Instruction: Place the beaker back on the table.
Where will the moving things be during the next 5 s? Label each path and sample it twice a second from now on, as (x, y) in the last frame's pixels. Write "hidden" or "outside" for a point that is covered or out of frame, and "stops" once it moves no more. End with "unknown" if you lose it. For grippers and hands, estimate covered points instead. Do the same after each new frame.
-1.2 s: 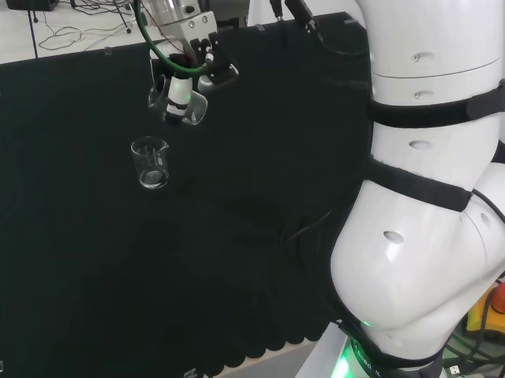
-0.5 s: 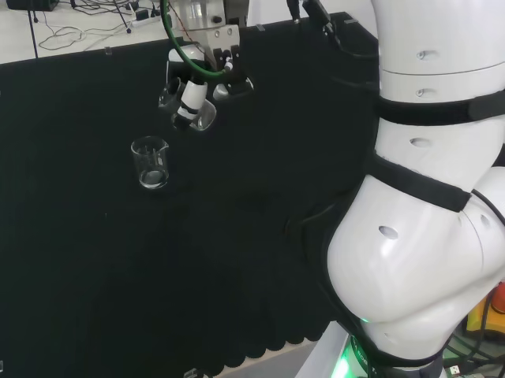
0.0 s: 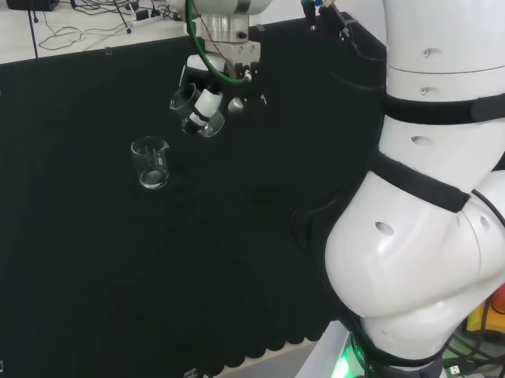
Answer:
clear glass beaker: (197, 111) (203, 118) (204, 128) (205, 138) (206, 142) (208, 143) (209, 145) (211, 145) (214, 143) stops
robot's hand: (183, 118) (188, 124) (187, 132) (189, 141) (189, 143) (191, 145) (194, 146) (194, 149) (200, 147) (201, 143) (201, 140)

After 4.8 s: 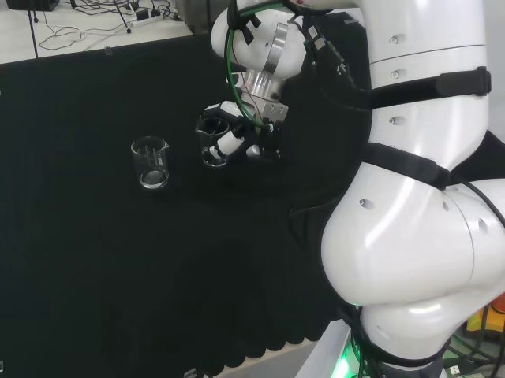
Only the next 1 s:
robot's hand: (200, 142) (207, 137) (207, 117)

